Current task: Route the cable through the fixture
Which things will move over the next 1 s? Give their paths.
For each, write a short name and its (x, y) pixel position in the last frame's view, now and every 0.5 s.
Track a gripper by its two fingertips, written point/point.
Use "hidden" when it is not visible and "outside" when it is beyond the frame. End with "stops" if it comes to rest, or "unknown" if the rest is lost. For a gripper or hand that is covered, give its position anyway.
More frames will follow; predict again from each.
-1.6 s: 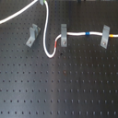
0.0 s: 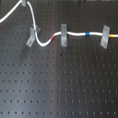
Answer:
white cable with colored bands: (49, 36) (50, 37) (53, 37)
robot gripper: (24, 6)/(25, 5) (21, 14)/(22, 12) (21, 26)/(22, 23)

